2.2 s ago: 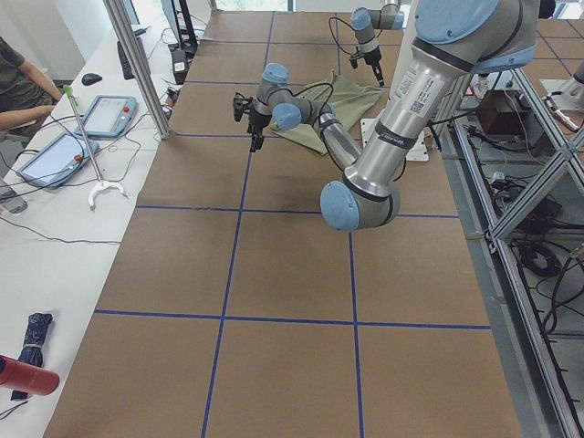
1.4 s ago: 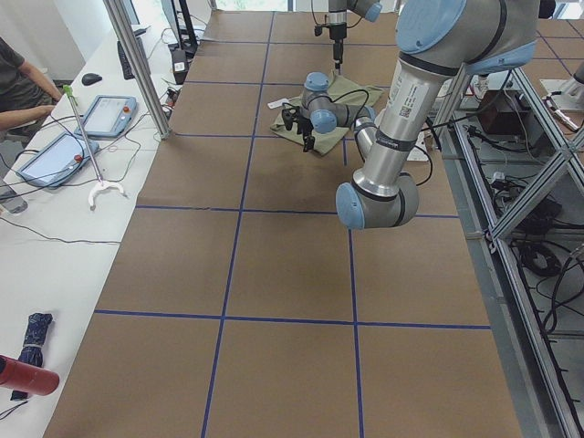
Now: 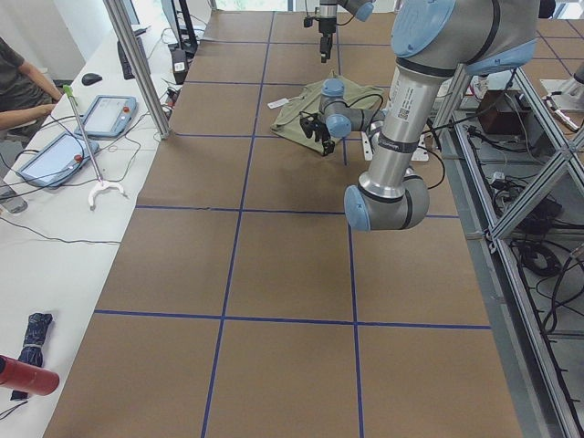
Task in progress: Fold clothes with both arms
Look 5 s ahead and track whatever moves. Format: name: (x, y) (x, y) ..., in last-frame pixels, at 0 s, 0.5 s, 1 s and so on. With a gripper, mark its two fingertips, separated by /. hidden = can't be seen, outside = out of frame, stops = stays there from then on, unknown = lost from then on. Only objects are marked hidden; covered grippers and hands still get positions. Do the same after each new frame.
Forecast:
olive green shirt: (326, 112) (324, 112) (323, 112) (321, 112) (303, 122) (285, 131) (273, 134) (267, 135) stops
robot's left gripper: (325, 155)/(317, 142) (326, 156)/(320, 146) (323, 151)/(322, 150) (309, 150)/(308, 149) (274, 155)/(274, 154) (234, 156)/(234, 155) (213, 145)/(213, 144) (202, 148)/(205, 138) (203, 154)/(208, 139) (234, 160)/(241, 142) (267, 150)/(272, 132)
robot's right gripper: (324, 64)/(328, 60) (324, 64)/(328, 60) (324, 64)/(328, 60) (322, 62)/(326, 59) (321, 62)/(325, 59) (320, 62)/(324, 59) (320, 63)/(324, 59) (317, 64)/(321, 60) (308, 80)/(310, 73) (310, 104)/(308, 94) (318, 117)/(314, 105)

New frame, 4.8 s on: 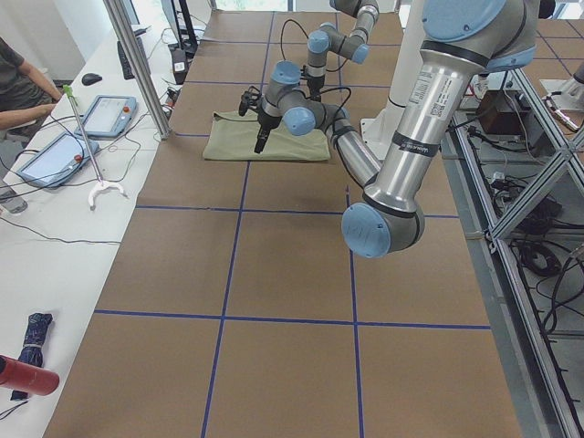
robot's left gripper: (257, 152)/(263, 134) (271, 149)/(276, 130) (271, 148)/(276, 130) (272, 149)/(277, 131) (276, 149)/(280, 131) stops
robot's right gripper: (316, 114)/(313, 102) (319, 118)/(314, 106) (319, 119)/(315, 106) (319, 117)/(315, 104) (318, 111)/(315, 98) (318, 109)/(314, 97) (306, 116)/(302, 104) (303, 117)/(298, 105) (303, 118)/(299, 105) (303, 116)/(299, 103) (304, 108)/(301, 96)

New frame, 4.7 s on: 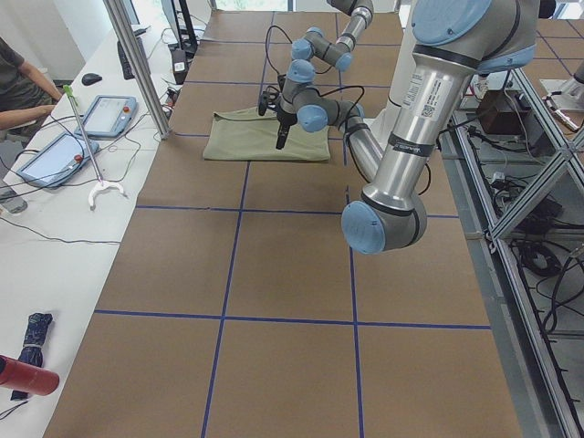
robot's left gripper: (278, 148)/(283, 130) (279, 147)/(283, 129) (278, 145)/(283, 127) (278, 145)/(283, 127) (279, 147)/(283, 129) (279, 148)/(283, 130) (278, 147)/(283, 129) (278, 147)/(283, 129) (278, 143)/(283, 125) (275, 138)/(280, 120) (274, 135)/(279, 117)
robot's right gripper: (303, 114)/(299, 101) (305, 107)/(301, 94) (296, 105)/(293, 93) (284, 113)/(281, 101) (278, 114)/(275, 101) (278, 115)/(276, 101) (278, 113)/(276, 100) (274, 106)/(271, 93) (267, 105)/(264, 92) (252, 114)/(249, 102) (245, 118)/(242, 106)

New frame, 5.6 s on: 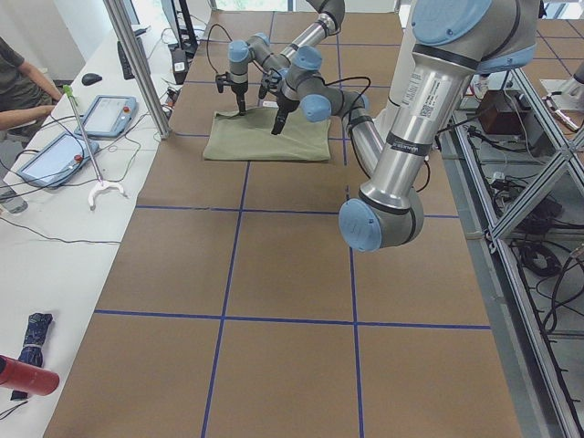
robot's left gripper: (274, 134)/(279, 115) (274, 133)/(280, 115) (275, 133)/(280, 114) (289, 140)/(291, 119) (320, 155)/(315, 134) (334, 156)/(327, 138) (329, 160)/(322, 143) (327, 162)/(320, 147) (325, 160)/(320, 148) (323, 157)/(320, 152) (324, 150)/(324, 149)
robot's right gripper: (242, 115)/(240, 103) (240, 111)/(237, 98) (240, 107)/(237, 95) (257, 102)/(254, 91) (286, 90)/(283, 81) (301, 85)/(300, 77) (302, 85)/(301, 77) (302, 86)/(301, 78) (303, 87)/(302, 79) (305, 88)/(303, 80) (312, 96)/(312, 88)

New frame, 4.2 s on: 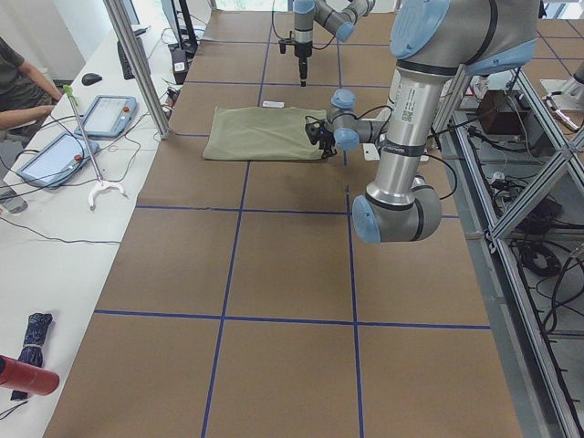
olive green shirt: (268, 134) (269, 134) (269, 133) (269, 133) (269, 133) (269, 133) (269, 133) (269, 133) (270, 133) (271, 133) (281, 134)
robot's left gripper: (324, 159)/(320, 150) (323, 154)/(323, 153) (325, 147)/(325, 146) (327, 147)/(326, 146) (327, 147)/(326, 146) (327, 147)/(326, 146) (327, 147)/(326, 146) (327, 147)/(326, 146) (327, 148)/(326, 147) (327, 148)/(326, 147) (337, 140)/(337, 139)
robot's right gripper: (303, 87)/(302, 79) (307, 92)/(306, 83) (317, 103)/(319, 93) (325, 112)/(332, 103) (323, 115)/(333, 107) (320, 118)/(331, 109) (320, 120)/(330, 112) (320, 121)/(330, 112) (323, 120)/(326, 118) (324, 119)/(325, 119) (328, 114)/(329, 114)

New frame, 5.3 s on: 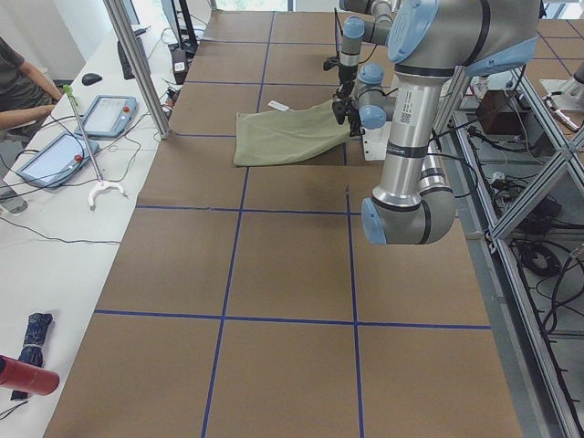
olive green shirt: (292, 134) (300, 134) (294, 135) (286, 136) (282, 136) stops
robot's left gripper: (352, 136)/(352, 135) (358, 133)/(357, 132) (332, 129)/(332, 128) (302, 135)/(302, 134) (284, 140)/(283, 139) (260, 145)/(258, 142) (239, 154)/(233, 138) (223, 157)/(222, 139) (211, 190)/(220, 170) (227, 250)/(239, 226) (236, 260)/(247, 235)
robot's right gripper: (344, 107)/(344, 106) (352, 100)/(352, 100) (320, 99)/(320, 99) (290, 105)/(291, 105) (277, 110)/(278, 110) (265, 110)/(267, 109) (246, 106)/(258, 102) (236, 83)/(248, 77) (244, 46)/(248, 39) (271, 31)/(270, 24) (280, 25)/(278, 18)

